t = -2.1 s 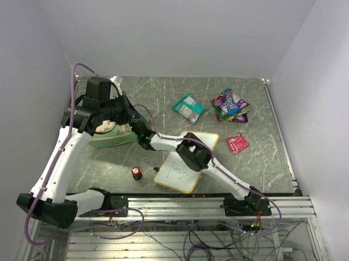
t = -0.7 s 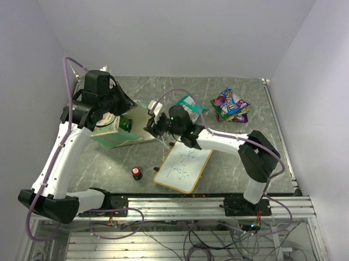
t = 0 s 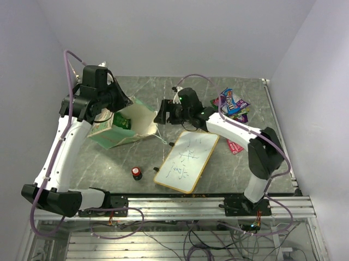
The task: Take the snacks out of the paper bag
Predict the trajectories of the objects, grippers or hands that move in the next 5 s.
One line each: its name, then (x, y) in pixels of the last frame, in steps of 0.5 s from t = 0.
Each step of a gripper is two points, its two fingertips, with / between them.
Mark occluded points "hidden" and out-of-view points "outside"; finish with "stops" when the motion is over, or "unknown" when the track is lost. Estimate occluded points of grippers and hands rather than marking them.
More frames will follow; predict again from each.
green paper bag: (123, 124) (124, 123) (116, 121) (117, 127) (124, 132) (126, 135) (126, 136) (122, 136) (121, 135) (121, 136) (122, 133)
robot's left gripper: (132, 102)/(132, 102) (136, 90)/(136, 90) (158, 111)/(158, 111) (144, 138)/(144, 138) (115, 145)/(115, 145) (145, 125)/(145, 125) (143, 123)/(143, 123) (142, 120)/(142, 120) (147, 121)/(147, 121) (155, 122)/(155, 122) (150, 122)/(150, 122)
robot's right gripper: (154, 121)/(166, 121) (149, 133)/(150, 134) (131, 121)/(133, 122) (144, 134)/(151, 136) (149, 132)/(157, 130) (151, 144)/(156, 135) (137, 148)/(138, 141) (126, 139)/(128, 133) (115, 142)/(117, 128) (111, 144)/(110, 129) (111, 131)/(111, 130)

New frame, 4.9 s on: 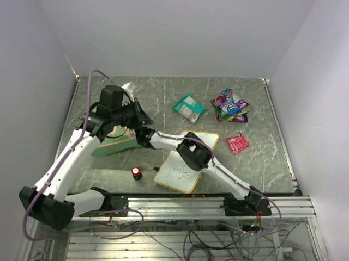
green paper bag: (121, 136) (126, 127) (129, 124) (129, 128) (132, 133) (131, 137) (130, 134) (133, 132) (141, 131) (149, 130) (154, 128)
robot's left gripper: (153, 122)/(153, 122) (141, 119)/(141, 119) (140, 117)/(140, 117) (146, 121)/(146, 121) (147, 122)/(147, 122) (154, 120)/(154, 120) (158, 121)/(158, 121) (149, 121)/(149, 121) (142, 112)/(142, 112) (137, 95)/(137, 95) (129, 96)/(129, 96)
robot's right gripper: (109, 134)/(109, 131) (133, 123)/(133, 123) (148, 127)/(149, 126) (135, 141)/(136, 140) (133, 141)/(135, 132) (122, 143)/(128, 126) (112, 136)/(118, 120) (115, 126)/(117, 120) (130, 131)/(132, 126) (142, 134)/(144, 129) (149, 132)/(151, 127)

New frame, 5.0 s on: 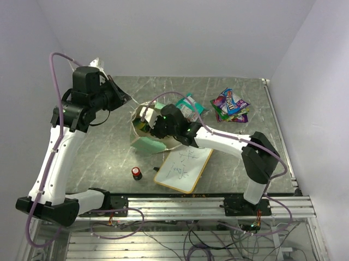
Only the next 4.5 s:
green paper bag: (154, 128) (147, 121) (140, 117) (132, 115) (127, 115) stops
green and yellow snack packet: (143, 126) (143, 117) (151, 88) (194, 78) (189, 94) (189, 100) (191, 102) stops
robot's left gripper: (131, 97)/(131, 97) (135, 98)/(135, 98) (127, 98)/(127, 98) (115, 103)/(115, 103) (102, 106)/(112, 99) (86, 104)/(106, 93) (80, 97)/(101, 86) (85, 99)/(106, 91) (78, 95)/(100, 90) (77, 95)/(100, 90)
robot's right gripper: (148, 130)/(150, 125) (150, 126)/(152, 121) (157, 101)/(161, 95) (198, 89)/(203, 86) (188, 105)/(191, 102) (188, 107)/(192, 105) (184, 103)/(200, 95) (212, 90)/(236, 90) (256, 101)/(281, 108) (261, 98)/(287, 106)

